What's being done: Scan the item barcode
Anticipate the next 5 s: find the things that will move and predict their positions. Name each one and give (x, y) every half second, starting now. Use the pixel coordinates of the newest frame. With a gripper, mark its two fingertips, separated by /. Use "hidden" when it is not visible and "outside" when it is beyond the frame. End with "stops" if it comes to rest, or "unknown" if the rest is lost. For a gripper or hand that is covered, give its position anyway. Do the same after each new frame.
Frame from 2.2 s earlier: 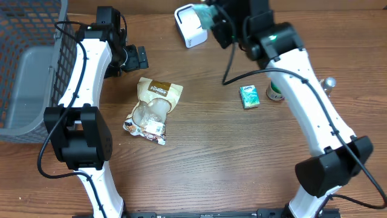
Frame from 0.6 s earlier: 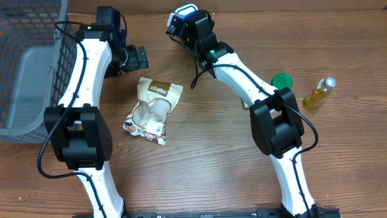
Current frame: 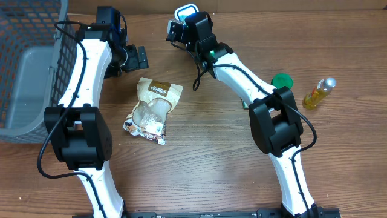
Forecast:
teal wipes packet: (189, 19) (190, 19) (196, 38) (208, 82) (217, 107) (220, 111) (220, 110) (223, 111) (237, 113) (249, 107) (249, 107)
robot's right gripper: (196, 28)/(196, 28) (197, 28)/(197, 28) (206, 30)/(206, 29) (216, 80)/(216, 80) (218, 104)/(218, 104) (212, 104)/(230, 86) (197, 88)/(212, 85) (207, 104)/(209, 104) (229, 116)/(233, 116) (226, 118)/(234, 118) (200, 109)/(216, 108)

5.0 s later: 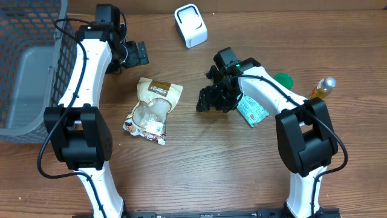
beige snack pouch with clear window: (152, 110) (154, 111) (162, 115) (171, 123) (171, 123) (171, 123) (171, 121) (169, 119) (169, 117) stops
robot's left gripper: (119, 67)/(146, 60) (134, 89)/(134, 89) (159, 99)/(159, 99) (169, 88)/(169, 88) (152, 113)/(152, 113) (146, 117)/(146, 117) (146, 125)/(146, 125) (146, 123)/(146, 123) stops
robot's right gripper: (200, 109)/(216, 109) (199, 107)/(216, 106) (200, 107)/(218, 106) (200, 111)/(219, 111) (196, 108)/(216, 108) (195, 108)/(215, 108) (187, 110)/(206, 108) (170, 117)/(186, 115) (172, 113)/(181, 113) (175, 109)/(183, 110) (169, 110)/(178, 109)

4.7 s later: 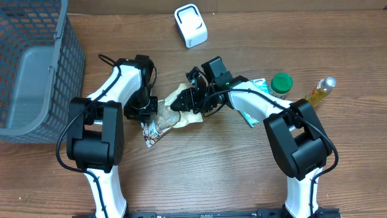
beige snack pouch with clear window: (171, 114) (168, 113) (174, 108) (186, 101) (198, 94) (200, 93) (200, 93) (197, 97) (197, 90) (207, 40) hidden
robot's left gripper: (146, 122)/(146, 122) (146, 121)/(146, 121) (145, 120)/(147, 120) (135, 77)/(144, 76) (110, 72)/(132, 66) (111, 65)/(136, 61) (97, 67)/(126, 63) (92, 67)/(122, 64) stops
robot's right gripper: (174, 108)/(183, 109) (171, 111)/(177, 110) (173, 111)/(174, 111) (190, 95)/(190, 95) (211, 91)/(211, 91) (211, 93)/(211, 93) (211, 93)/(211, 93) (208, 96)/(208, 96) (203, 103)/(203, 103) (212, 42)/(212, 42) (203, 11)/(203, 11)

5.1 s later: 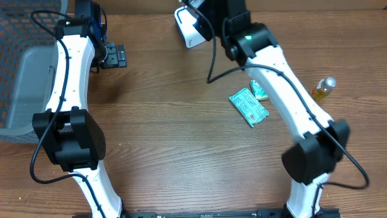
beige snack pouch with clear window: hidden hidden (183, 15) (181, 16) (178, 19) (179, 25) (188, 57) (190, 79) (191, 99) (192, 111) (192, 111)
robot's right gripper: (201, 9)/(201, 9) (197, 7)/(197, 7) (193, 22)/(193, 22) (187, 26)/(187, 26) (181, 31)/(181, 31) (182, 32)/(182, 32) (192, 52)/(192, 52) (209, 89)/(209, 89) (215, 96)/(225, 94) (213, 86)/(237, 82) (214, 71)/(240, 69)

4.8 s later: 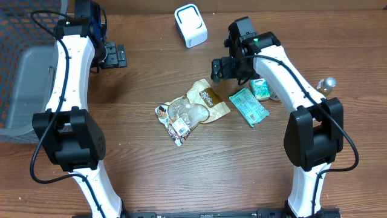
robot's left gripper: (92, 67)/(122, 64) (92, 67)/(122, 64) (92, 67)/(122, 64) (92, 67)/(122, 64) (100, 69)/(129, 65) (118, 72)/(143, 69) (114, 62)/(141, 63) (113, 73)/(142, 77) (120, 107)/(147, 110) (120, 131)/(147, 133) (117, 138)/(144, 138)

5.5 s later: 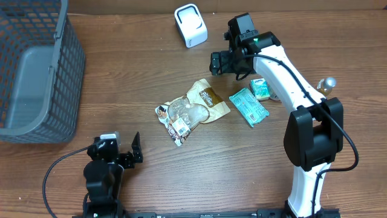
robot's left gripper: (107, 136)/(136, 134) (95, 128)/(128, 127) (94, 128)/(128, 128) (90, 130)/(123, 126) stops
robot's right gripper: (214, 70)/(240, 69) (214, 70)/(240, 69) (214, 70)/(240, 69) (214, 70)/(240, 69) (214, 70)/(240, 69) (214, 70)/(240, 69) (214, 70)/(240, 69) (214, 69)/(240, 67) (223, 44)/(254, 41) (262, 44)/(303, 36) (318, 124)/(365, 114)

